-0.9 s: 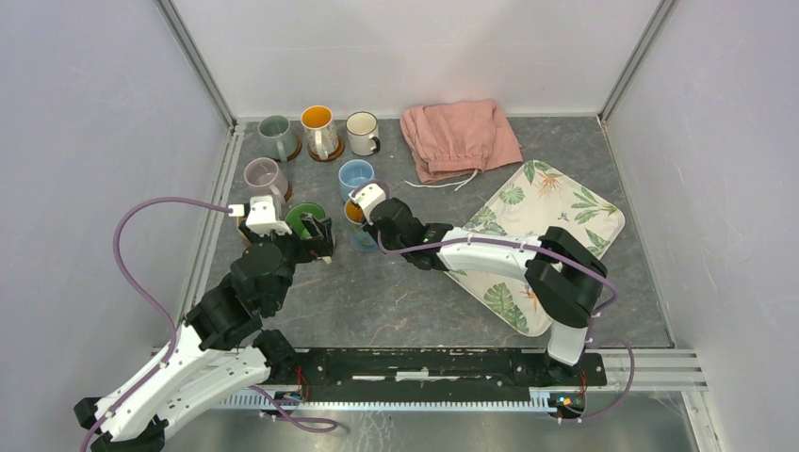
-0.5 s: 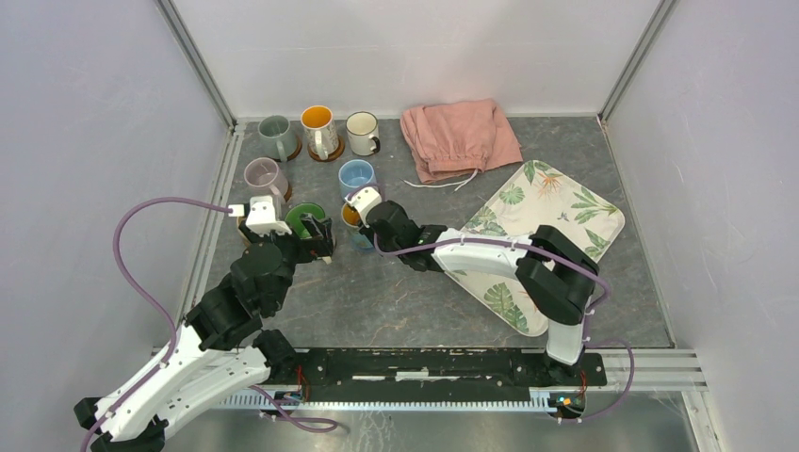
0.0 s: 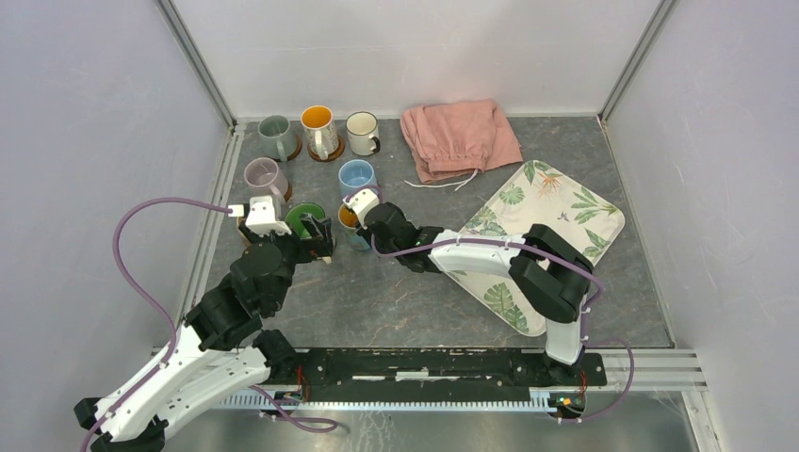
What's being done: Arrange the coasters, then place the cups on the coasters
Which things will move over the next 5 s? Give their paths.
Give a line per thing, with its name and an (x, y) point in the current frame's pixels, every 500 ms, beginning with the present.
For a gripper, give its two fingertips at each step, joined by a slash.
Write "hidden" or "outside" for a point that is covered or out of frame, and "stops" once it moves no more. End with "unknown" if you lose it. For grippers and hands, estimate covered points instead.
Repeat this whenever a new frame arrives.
robot's left gripper: (291, 222)/(329, 218) (291, 222)/(329, 218) (291, 222)/(329, 218) (291, 222)/(330, 219) (291, 223)/(330, 219) (292, 223)/(329, 219) (302, 223)/(340, 221) (322, 215)/(360, 216) (342, 212)/(379, 218) (339, 210)/(375, 216) (336, 210)/(373, 215)
robot's right gripper: (370, 236)/(375, 231) (372, 238)/(377, 233) (371, 238)/(377, 234) (373, 240)/(378, 235) (367, 238)/(379, 228) (362, 241)/(387, 221) (380, 231)/(412, 211) (430, 236)/(466, 221) (446, 235)/(483, 222) stops

